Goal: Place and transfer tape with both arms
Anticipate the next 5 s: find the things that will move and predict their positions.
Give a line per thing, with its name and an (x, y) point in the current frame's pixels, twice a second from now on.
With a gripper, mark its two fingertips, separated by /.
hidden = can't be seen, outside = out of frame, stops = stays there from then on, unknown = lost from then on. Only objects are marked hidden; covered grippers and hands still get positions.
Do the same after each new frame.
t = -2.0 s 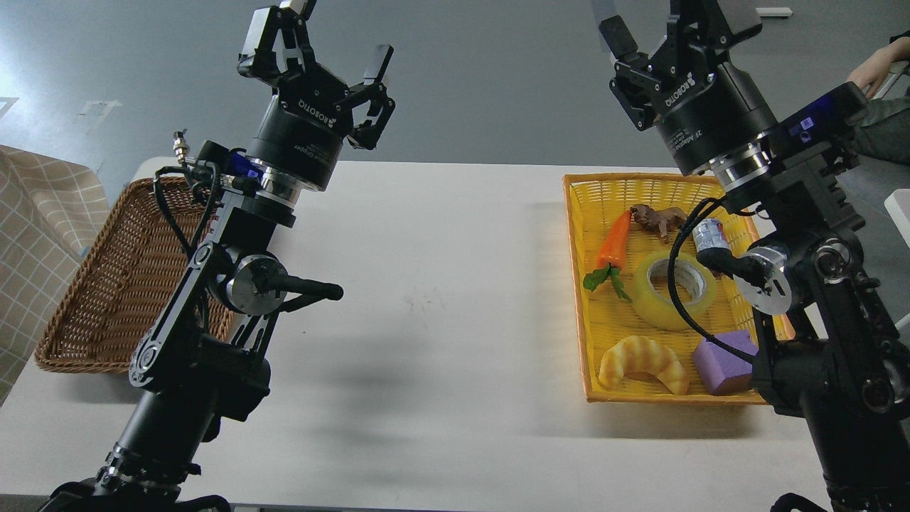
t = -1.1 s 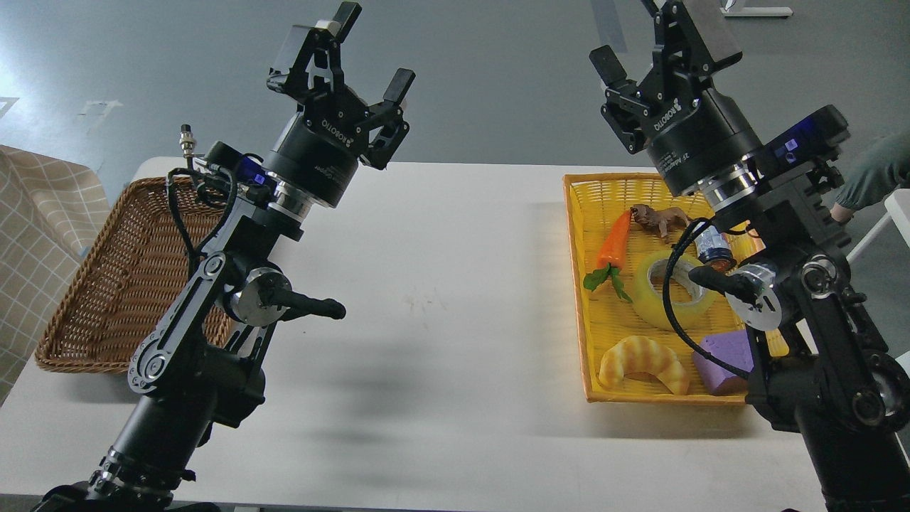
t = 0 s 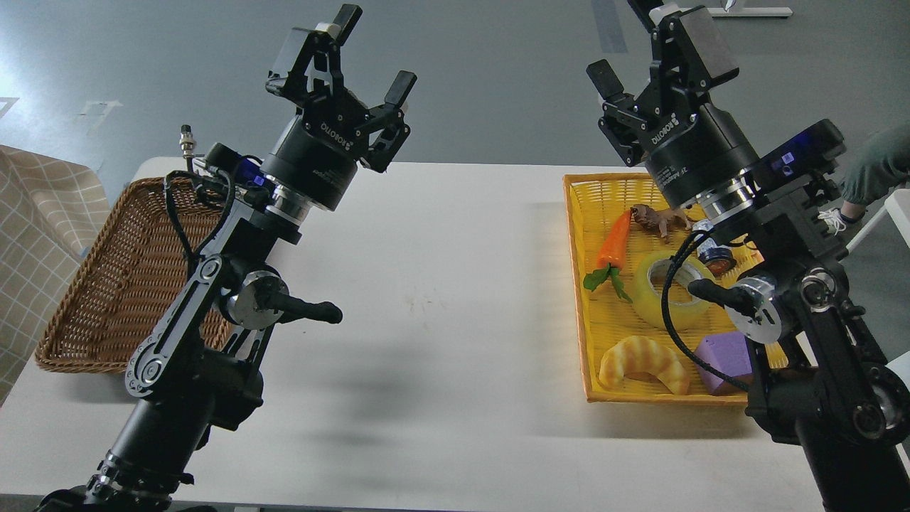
robot's left gripper: (352, 9)/(405, 70) (349, 7)/(402, 69) (345, 5)/(399, 66) (340, 2)/(396, 63) outside/(377, 57) outside/(375, 59) (316, 4)/(374, 64) outside/(373, 59) (313, 5)/(371, 65) (305, 5)/(364, 65) (299, 5)/(359, 65)
robot's right gripper: outside/(596, 59) outside/(599, 57) outside/(593, 62) (623, 16)/(625, 69) (654, 122)/(704, 129) (705, 191)/(760, 197) (685, 236)/(737, 243) (691, 271)/(744, 278) (686, 276)/(737, 283) (671, 286)/(722, 288) (671, 282)/(716, 283)

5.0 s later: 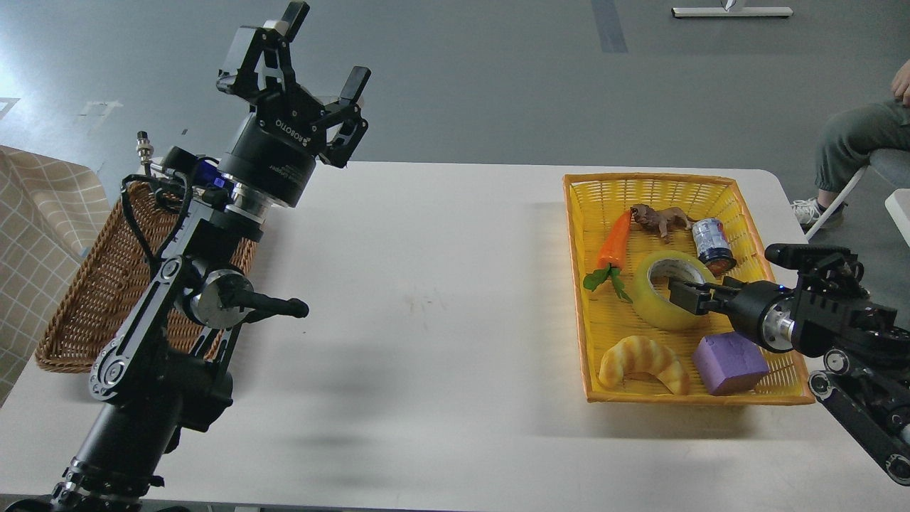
yellow tape roll: (674, 289) (673, 290) (667, 299) (672, 295) (674, 259) (593, 215) (505, 199) (449, 236) (439, 262) (446, 285) (446, 297)
robot's left gripper: (299, 5)/(359, 65) (297, 8)/(355, 68) (291, 10)/(348, 69) (291, 15)/(347, 74) (292, 18)/(348, 76) (292, 18)/(348, 76) (293, 16)/(349, 75) (293, 17)/(349, 76) (291, 23)/(346, 81) stops
robot's right gripper: (672, 282)/(715, 283) (679, 284)/(700, 284) (684, 294)/(695, 294) (694, 291)/(701, 290) (701, 253)/(707, 252) (644, 178)/(650, 177) (530, 184)/(536, 183) (470, 224)/(475, 222) (459, 248)/(465, 245) (462, 269)/(468, 265) (464, 282)/(470, 278)

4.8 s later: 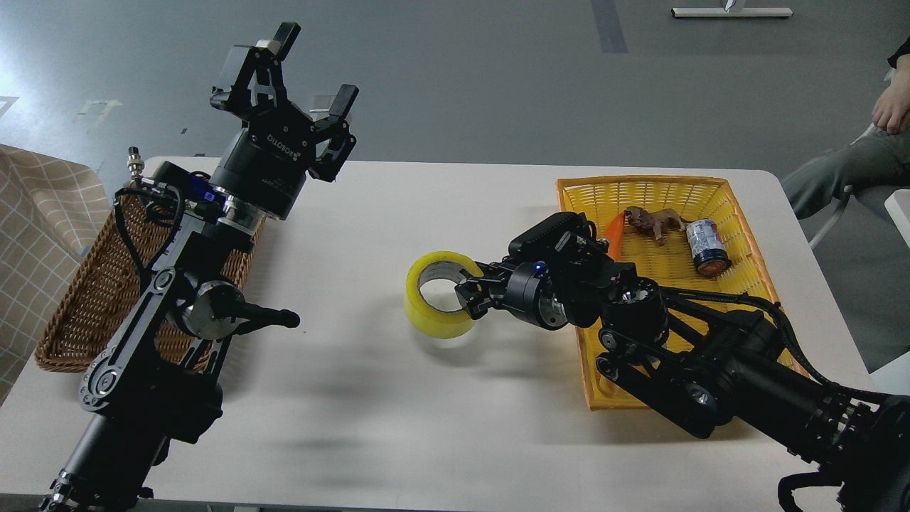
yellow tape roll: (445, 294) (448, 304) (442, 314) (443, 317) stops
robot's left gripper: (291, 26)/(347, 83) (291, 30)/(346, 86) (289, 31)/(345, 87) (283, 28)/(339, 85) (280, 22)/(338, 79) outside/(304, 44) outside/(319, 43) (418, 142)/(375, 158) (449, 249)/(400, 236) (438, 284)/(391, 263) (438, 298)/(393, 276)
robot's right gripper: (462, 278)/(468, 274) (463, 288)/(472, 283) (454, 301)/(471, 292) (426, 277)/(474, 256) (470, 87)/(504, 121) outside/(624, 6) outside outside/(671, 17) outside/(675, 14) outside/(683, 16) outside/(683, 26)

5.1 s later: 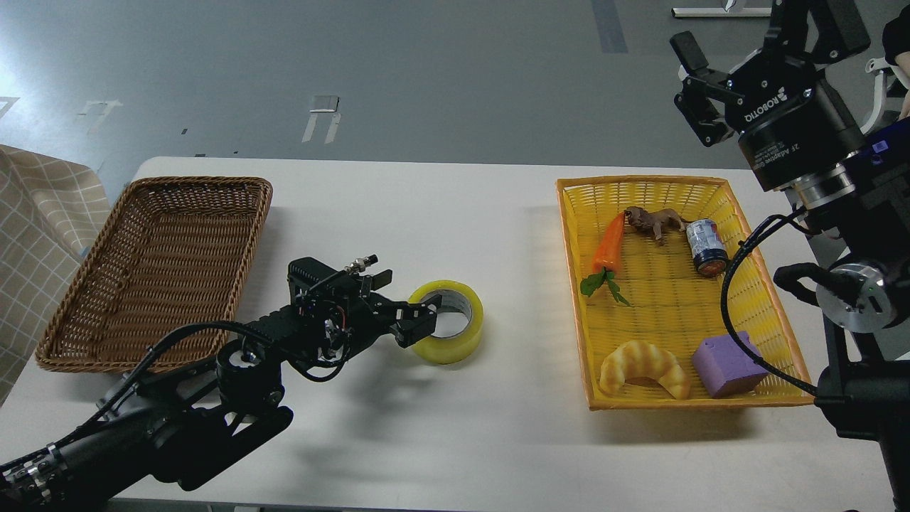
yellow tape roll: (444, 321) (444, 321) (444, 321) (437, 319) (395, 257) (353, 194) (266, 201) (183, 235) (166, 250) (171, 258) (175, 260)
robot's left gripper: (439, 299)/(393, 277) (445, 312)/(403, 290) (441, 303)/(415, 288) (421, 294)/(421, 294) (424, 242)/(424, 242) (348, 159)/(348, 159) (232, 177)/(232, 177) (149, 207)/(149, 207) (129, 236)/(127, 236) (152, 237)/(99, 232) (156, 171)/(113, 182)
robot's right gripper: outside/(682, 29) outside/(682, 43) outside/(687, 56) (757, 10)/(694, 78) (753, 14)/(691, 82) (746, 26)/(687, 92) (740, 31)/(682, 96) (720, 49)/(667, 113) (718, 52)/(664, 115) stops

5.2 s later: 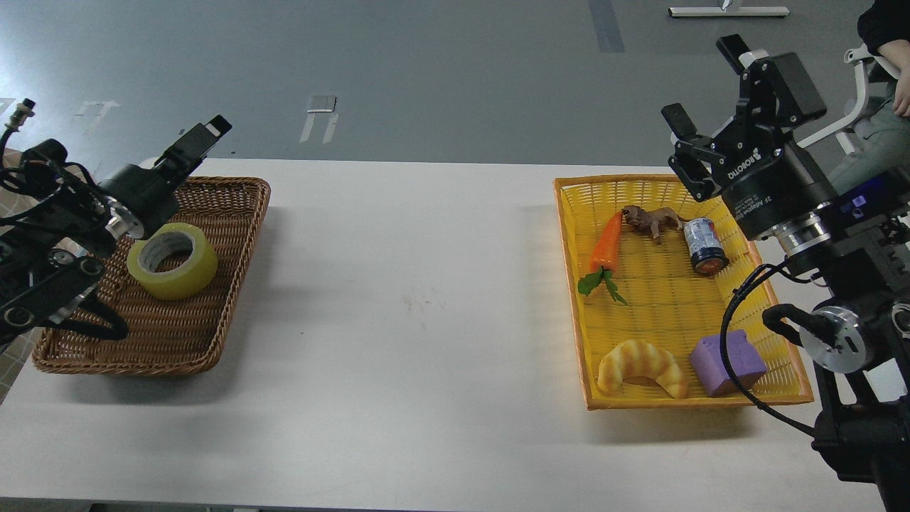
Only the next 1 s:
robot's left gripper: (230, 117)/(210, 147) (394, 4)/(413, 65) outside/(453, 18)
robot's right gripper: (725, 34)/(670, 99) outside/(659, 56) outside/(662, 1)

